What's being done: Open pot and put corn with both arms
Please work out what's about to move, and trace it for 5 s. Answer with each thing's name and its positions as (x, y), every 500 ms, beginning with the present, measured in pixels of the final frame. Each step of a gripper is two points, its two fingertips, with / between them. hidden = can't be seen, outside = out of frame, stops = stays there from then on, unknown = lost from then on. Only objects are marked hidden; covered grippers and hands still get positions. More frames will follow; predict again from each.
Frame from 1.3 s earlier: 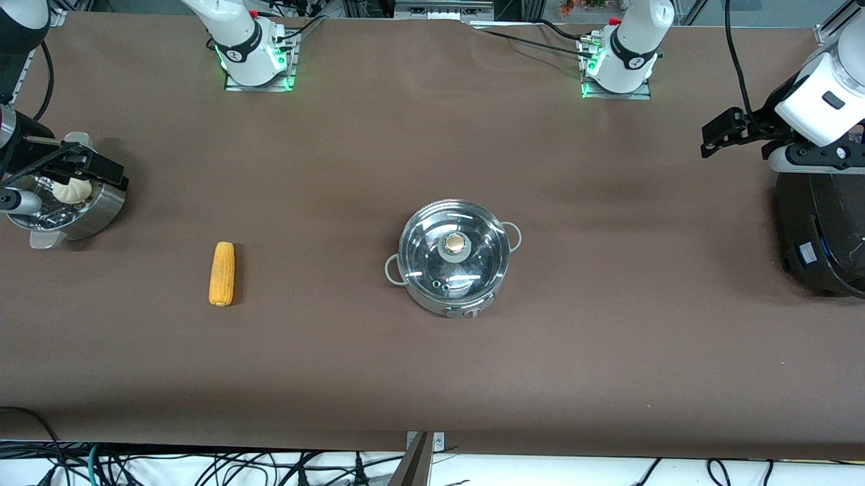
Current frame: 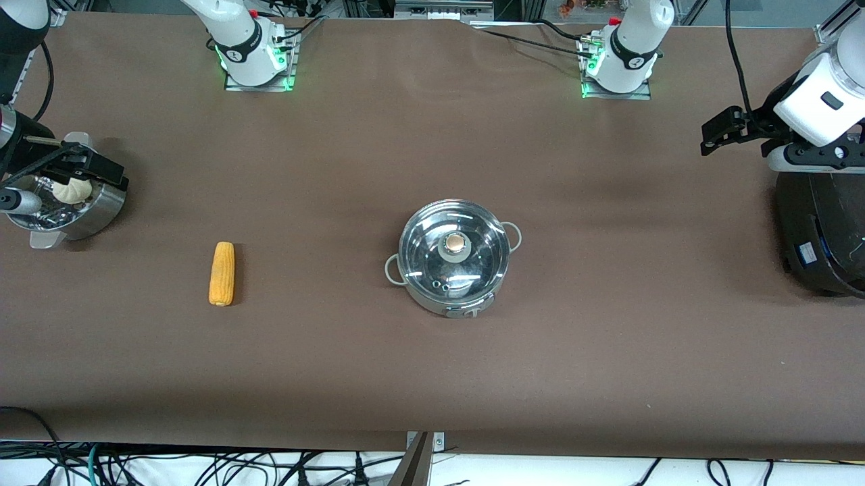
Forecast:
yellow corn cob: (222, 273) (222, 273) (222, 273) (222, 273) (222, 273) (222, 273) (222, 273) (222, 273) (222, 275) (234, 274) (293, 259)
glass pot lid with knob: (454, 251) (454, 251) (454, 251) (454, 251) (454, 251) (454, 251) (454, 251) (454, 251) (456, 252) (472, 251) (549, 246)
robot's left gripper: (704, 149)/(760, 151) (704, 148)/(760, 150) (684, 150)/(739, 154) (572, 170)/(623, 180) (483, 206)/(529, 215) (454, 218)/(496, 227) (441, 236)/(481, 246) (435, 238)/(475, 248) (443, 242)/(464, 247) (449, 236)/(471, 241) (512, 226)/(537, 229)
robot's right gripper: (70, 179)/(123, 186) (70, 180)/(123, 186) (70, 180)/(123, 186) (75, 185)/(126, 192) (115, 240)/(161, 242) (174, 280)/(212, 280) (190, 273)/(226, 271) (199, 276)/(233, 274) (211, 277)/(227, 276) (206, 278)/(223, 277) (191, 263)/(210, 261)

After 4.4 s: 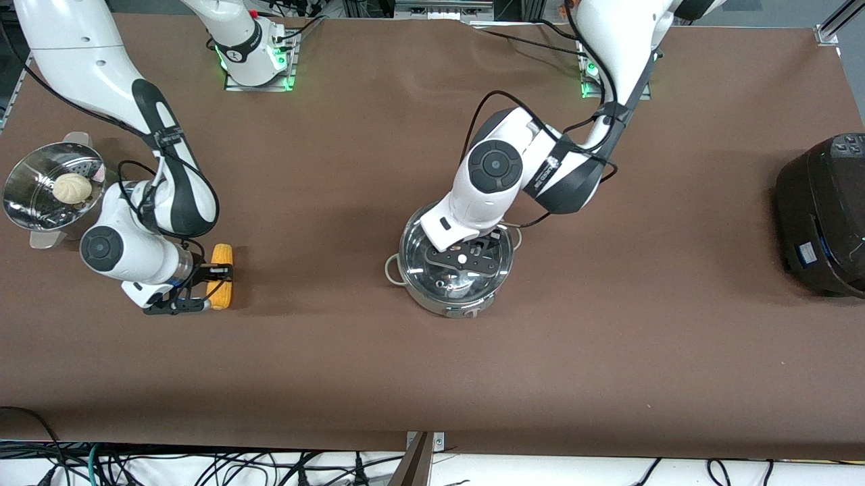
yellow corn cob: (222, 277) (281, 262) (341, 246) (409, 241) (453, 242) (457, 249) (457, 258) stops
glass pot lid with knob: (457, 252) (533, 247) (610, 242) (674, 244) (654, 258) stops
robot's left gripper: (446, 240)/(467, 245) (495, 228)/(519, 230) (582, 217)/(608, 220) (675, 235)/(700, 241) (653, 254)/(674, 260) (647, 249)/(665, 254) (653, 250)/(671, 255) (655, 249)/(689, 258) (671, 220)/(712, 229) (683, 175)/(737, 186) (696, 172)/(749, 176)
robot's right gripper: (210, 279)/(226, 277) (188, 269)/(206, 268) (273, 242)/(294, 242) (403, 244)/(417, 245) (448, 244)/(461, 244) (451, 248)/(461, 249) (441, 251)/(470, 252) (398, 247)/(440, 249) (235, 238)/(282, 246) (113, 224)/(159, 236) (69, 195)/(117, 208)

